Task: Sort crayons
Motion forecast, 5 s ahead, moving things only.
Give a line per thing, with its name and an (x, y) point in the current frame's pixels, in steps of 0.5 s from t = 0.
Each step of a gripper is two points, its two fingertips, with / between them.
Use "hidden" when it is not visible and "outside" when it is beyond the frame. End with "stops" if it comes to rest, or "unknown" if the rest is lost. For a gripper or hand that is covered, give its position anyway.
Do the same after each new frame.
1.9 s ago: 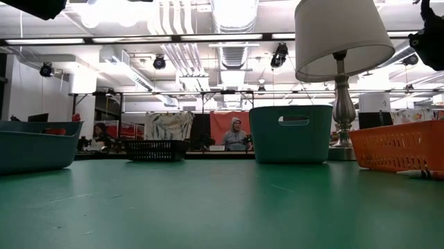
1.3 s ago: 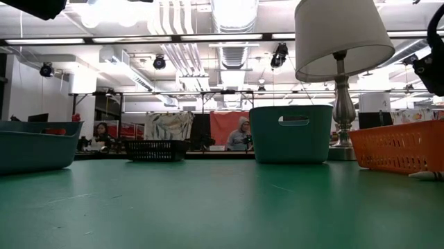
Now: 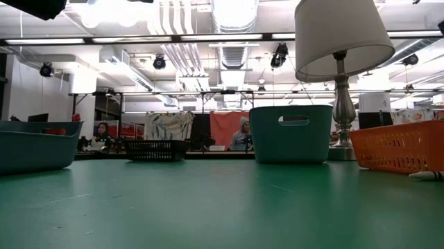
robot's left gripper: outside outside outside outside outside outside outside outside outside (189, 12)/(189, 12) (56, 93)/(56, 93)

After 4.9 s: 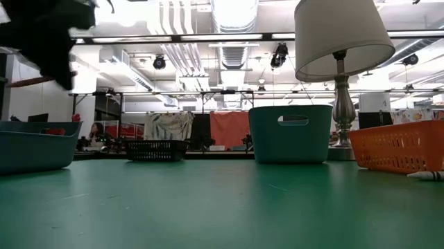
white crayon: (437, 176) (437, 176) (437, 176) (437, 176) (437, 176) (437, 176) (437, 175) (435, 173) (429, 164) (356, 133) (200, 77)
robot's left gripper: (75, 86)/(75, 86) (6, 114)/(9, 115) (25, 113)/(30, 116) (68, 106)/(72, 107) (118, 37)/(122, 36) (116, 38)/(119, 37) (115, 38)/(118, 36) (115, 38)/(118, 36) (116, 38)/(119, 36) (116, 26)/(119, 24) (114, 12)/(116, 9)
robot's right gripper: outside outside outside (295, 14)/(292, 30) (386, 99)/(371, 103) (413, 148)/(384, 142) (433, 176)/(400, 166) (429, 179)/(414, 175) (412, 164)/(412, 164) (350, 128)/(350, 128) (178, 39)/(178, 39)

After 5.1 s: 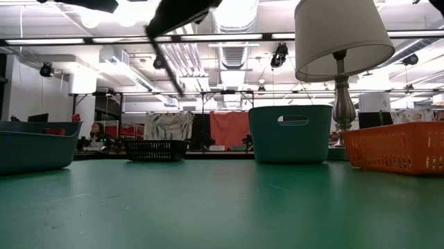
white crayon: (165, 64) (206, 78) hidden hidden hidden hidden hidden hidden hidden hidden hidden
robot's left gripper: (114, 10)/(116, 7) outside outside outside outside outside outside outside outside (116, 8)/(114, 6) (99, 12)/(97, 10)
robot's right gripper: (158, 35)/(158, 35) (184, 64)/(184, 64) (250, 85)/(250, 85) (273, 114)/(273, 113) (268, 105)/(270, 104) (255, 53)/(255, 54) (279, 32)/(277, 35) (286, 30)/(284, 33) (283, 24)/(281, 27) (293, 21)/(290, 24) (311, 12)/(308, 16)

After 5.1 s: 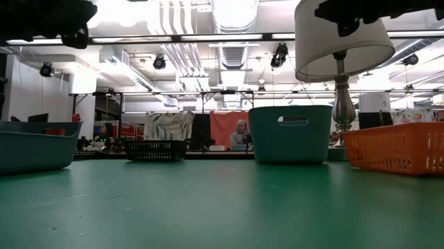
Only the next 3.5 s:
robot's left gripper: (96, 10)/(94, 8) (93, 12)/(91, 10) (99, 28)/(97, 26) (103, 45)/(101, 43) (117, 78)/(116, 77) (120, 91)/(119, 90) (120, 95)/(120, 94) (120, 95)/(120, 94)
robot's right gripper: (316, 9)/(313, 13) outside (356, 5)/(352, 9) (351, 45)/(348, 47) (350, 80)/(347, 81) stops

